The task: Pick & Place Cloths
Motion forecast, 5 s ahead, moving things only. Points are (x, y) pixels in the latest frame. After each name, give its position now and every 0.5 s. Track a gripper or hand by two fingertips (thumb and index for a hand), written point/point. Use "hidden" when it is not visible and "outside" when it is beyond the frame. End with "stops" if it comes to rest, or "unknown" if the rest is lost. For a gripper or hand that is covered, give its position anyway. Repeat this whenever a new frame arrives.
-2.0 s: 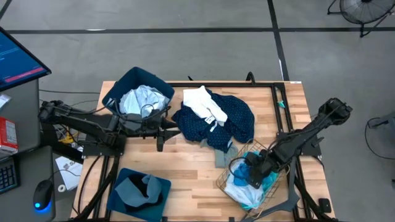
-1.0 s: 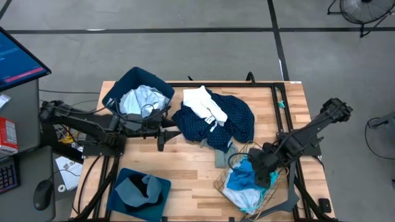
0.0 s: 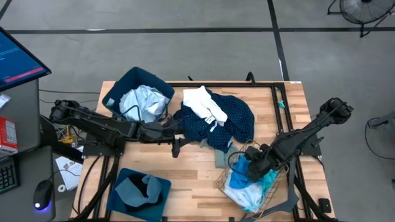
navy polka-dot shirt: (217, 121) (217, 121) (217, 121) (217, 121) (217, 121) (213, 126) (205, 130) (190, 126) (181, 124) (187, 128) (180, 124)
white cloth: (204, 106) (204, 106) (204, 106) (204, 106) (204, 106) (206, 111) (202, 119) hidden hidden (184, 128) (184, 128)
grey socks: (221, 152) (221, 152) (221, 152) (221, 152) (221, 152) (220, 153) (219, 154) (217, 155) (215, 155) stops
hand on the left: outside outside outside outside outside outside outside (268, 8)/(264, 8) (193, 7)/(189, 8) (186, 4)/(183, 7) outside
hand on the right: outside outside outside outside outside outside (304, 54)/(304, 60) (288, 68)/(291, 73) (273, 60)/(276, 64) (209, 55)/(213, 58) (202, 43)/(205, 45)
robot's left gripper: (192, 132)/(194, 139) (192, 129)/(194, 137) (193, 126)/(195, 134) (202, 123)/(205, 134) (201, 125)/(204, 136) (199, 128)/(199, 129) (190, 105)/(190, 105) (169, 84)/(169, 84) (176, 82)/(176, 82) (182, 83)/(182, 83) (169, 94)/(169, 94)
robot's right gripper: (249, 167)/(250, 165) (247, 169)/(248, 167) (246, 168)/(247, 166) (242, 173)/(244, 163) (241, 173)/(244, 163) (238, 170)/(240, 161) (229, 162)/(231, 153) (208, 139)/(212, 124) (201, 123)/(206, 104) (178, 134)/(180, 115) (173, 115)/(173, 114)

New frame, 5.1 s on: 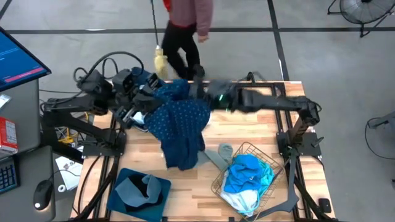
navy polka-dot shirt: (179, 123) (183, 87) (183, 90) (182, 93) (182, 96) (187, 102) (196, 108) (194, 101) (177, 83) (148, 75) (145, 86)
hand on the left: outside outside outside outside (55, 100)/(53, 106) (73, 81)/(71, 86) (74, 83)/(72, 87) (73, 83)/(70, 87) (76, 94)/(74, 98) (72, 110)/(70, 115) (54, 113)/(52, 118)
hand on the right: (199, 40)/(202, 42) (142, 54)/(146, 57) (127, 49)/(131, 52) (113, 43)/(117, 46) (105, 43)/(108, 46) (106, 46)/(109, 49) outside outside outside outside (101, 73)/(106, 78)
robot's left gripper: (167, 97)/(167, 97) (174, 92)/(174, 93) (152, 75)/(154, 77) (154, 73)/(163, 85) (172, 79)/(180, 96) (184, 81)/(190, 98) (201, 97)/(198, 113) (199, 100)/(198, 100) (165, 67)/(165, 67) (138, 57)/(139, 57) (137, 68)/(137, 68)
robot's right gripper: (173, 101)/(173, 101) (173, 58)/(173, 58) (165, 63)/(165, 63) (166, 64)/(166, 64) (164, 77)/(164, 77) (165, 77)/(165, 76) (172, 85)/(172, 85) (183, 91)/(183, 90) (198, 86)/(197, 82) (208, 96)/(207, 86) (213, 108)/(212, 98)

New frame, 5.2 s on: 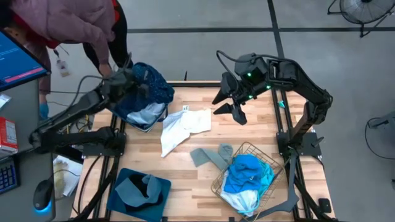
navy polka-dot shirt: (144, 91) (145, 94) (139, 95) (141, 100) stops
hand on the left: (48, 114)/(44, 120) (59, 98)/(54, 103) (63, 42)/(61, 47) outside outside outside outside outside outside outside outside
hand on the right: (101, 73)/(106, 78) (101, 73)/(105, 77) (97, 70)/(102, 74) (72, 60)/(78, 64) (57, 52)/(64, 55) outside outside outside outside outside outside
robot's left gripper: (140, 74)/(140, 74) (137, 91)/(137, 91) (126, 100)/(126, 100) (133, 108)/(137, 108) (134, 103)/(142, 103) (136, 102)/(144, 103) (141, 103)/(147, 104) (138, 102)/(144, 103) (148, 95)/(153, 98) (155, 92)/(155, 92) (147, 107)/(147, 107)
robot's right gripper: (214, 113)/(212, 104) (216, 122)/(214, 114) (217, 124)/(215, 116) (217, 124)/(215, 116) (217, 124)/(215, 116) (217, 124)/(215, 116) (217, 124)/(215, 116) (217, 123)/(215, 116) (217, 124)/(215, 116) (215, 114)/(214, 106) (215, 103)/(215, 96)

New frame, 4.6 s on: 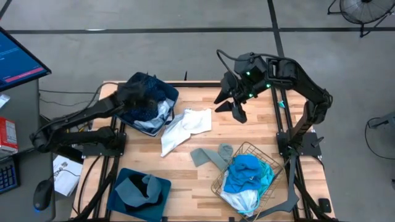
white cloth: (184, 128) (184, 128) (184, 128) (184, 128) (184, 128) (184, 129) (182, 130) (185, 127) (181, 139) (171, 154) (168, 159)
robot's left gripper: (153, 96)/(153, 96) (147, 108)/(147, 108) (154, 95)/(156, 96) (174, 99)/(177, 105) (193, 116)/(197, 122) (191, 116)/(195, 125) (187, 125)/(189, 127) (190, 117)/(190, 117) (176, 128)/(176, 128) (170, 146)/(170, 146) (167, 156)/(167, 156)
robot's right gripper: (215, 111)/(214, 104) (216, 101)/(216, 94) (227, 109)/(227, 102) (238, 122)/(237, 115) (258, 134)/(255, 126) (260, 144)/(256, 135) (258, 158)/(254, 149) (258, 159)/(255, 149) (213, 169)/(212, 159) (180, 170)/(181, 152) (171, 169)/(173, 146)

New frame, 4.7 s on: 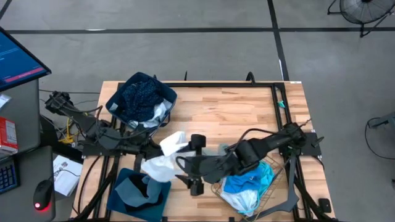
white cloth: (168, 158) (168, 159) (168, 160) (196, 168) (227, 176) (238, 182) (239, 185) stops
gold wire basket: (248, 181) (248, 181) (248, 181) (248, 181) (248, 181) (247, 181) (245, 181) (242, 182) (239, 184) stops
robot's left gripper: (168, 151)/(168, 151) (171, 161)/(171, 161) (174, 158)/(174, 158) (173, 157)/(173, 157) (174, 157)/(173, 157) (173, 158)/(173, 158) (174, 151)/(174, 152) (175, 147)/(175, 153) (193, 145)/(194, 156) (204, 142)/(205, 151) (202, 149)/(203, 157)
robot's right gripper: (175, 173)/(177, 151) (168, 163)/(172, 141) (170, 159)/(172, 145) (187, 159)/(187, 158) (230, 155)/(231, 154) (254, 166)/(254, 165) (246, 176)/(247, 175) (243, 176)/(249, 168) (240, 178)/(246, 166) (241, 171)/(246, 160) (241, 172)/(246, 160)

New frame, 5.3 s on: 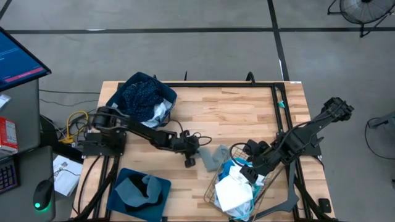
grey socks: (209, 157) (192, 154) (149, 197) (146, 188) (146, 194) stops
robot's left gripper: (198, 152)/(198, 152) (185, 145)/(185, 145) (142, 184)/(142, 184) (144, 163)/(144, 163) (142, 179)/(142, 179) (133, 188)/(133, 188) (134, 187)/(135, 193) (141, 174)/(141, 183) (137, 125)/(137, 125) (139, 128)/(139, 128) (147, 145)/(147, 145)
robot's right gripper: (240, 171)/(246, 161) (236, 171)/(243, 161) (236, 169)/(242, 160) (236, 169)/(242, 160) (235, 169)/(242, 158) (234, 166)/(241, 156) (234, 165)/(240, 155) (229, 166)/(231, 153) (261, 108)/(261, 107) (284, 105)/(284, 105) (257, 124)/(257, 124)

